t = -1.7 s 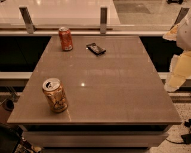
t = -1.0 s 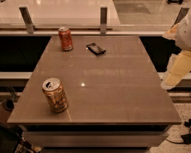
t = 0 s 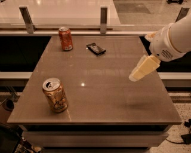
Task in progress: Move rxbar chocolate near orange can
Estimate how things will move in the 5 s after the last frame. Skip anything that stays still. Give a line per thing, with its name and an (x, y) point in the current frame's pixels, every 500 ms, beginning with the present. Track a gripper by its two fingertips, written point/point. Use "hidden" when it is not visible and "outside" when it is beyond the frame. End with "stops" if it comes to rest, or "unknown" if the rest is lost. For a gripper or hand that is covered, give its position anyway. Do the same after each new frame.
robot gripper with yellow fingers: (131, 79)/(146, 37) (119, 72)/(135, 37) (112, 69)/(129, 39) (108, 64)/(127, 38) (104, 60)/(125, 38) (101, 57)/(122, 37) (97, 56)/(119, 39) (94, 57)/(115, 42) (90, 59)/(111, 44) (88, 59)/(108, 46) (87, 59)/(108, 46)

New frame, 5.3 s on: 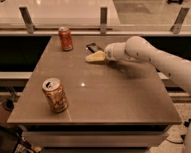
robot gripper with yellow fingers: (87, 59)/(108, 46) (87, 59)/(108, 46) (87, 59)/(108, 46) (87, 59)/(108, 46) (87, 59)/(108, 46) (87, 59)/(108, 46) (87, 59)/(108, 46) (90, 55)/(105, 45) (94, 52)/(102, 46) (96, 50)/(99, 47) (96, 50)/(99, 47)

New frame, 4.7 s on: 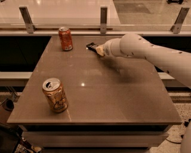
robot gripper with yellow fingers: (96, 50)/(99, 47) (96, 50)/(99, 47) (94, 51)/(100, 46) (89, 54)/(103, 45) (87, 57)/(107, 44) (87, 56)/(109, 42) (91, 55)/(113, 39) (93, 52)/(113, 38) (95, 52)/(113, 39) stops

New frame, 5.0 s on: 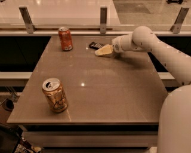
black rxbar chocolate bar: (98, 47) (99, 47) (99, 47) (99, 47) (101, 46) (103, 44) (106, 45) (110, 45) (112, 46) (113, 47) (109, 50)
robot gripper with yellow fingers: (96, 53)/(113, 41) (97, 51)/(110, 42) (98, 50)/(107, 43) (99, 48)/(105, 43) (101, 47)/(107, 42) (103, 46)/(109, 41) (106, 47)/(112, 41) (110, 47)/(116, 41) (113, 48)/(119, 42) (114, 50)/(121, 43) (110, 53)/(117, 46)

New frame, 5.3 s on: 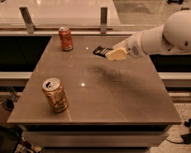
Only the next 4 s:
black rxbar chocolate bar: (105, 53) (101, 59) (99, 65) (97, 70) (95, 75) (92, 78) (88, 82) (82, 85) (82, 84)
robot gripper with yellow fingers: (107, 56)/(113, 48) (102, 62)/(108, 54) (101, 68)/(107, 60) (99, 74)/(105, 65) (96, 78)/(103, 69) (94, 82)/(100, 73) (89, 87)/(96, 77) (83, 89)/(90, 79) (83, 88)/(90, 78)

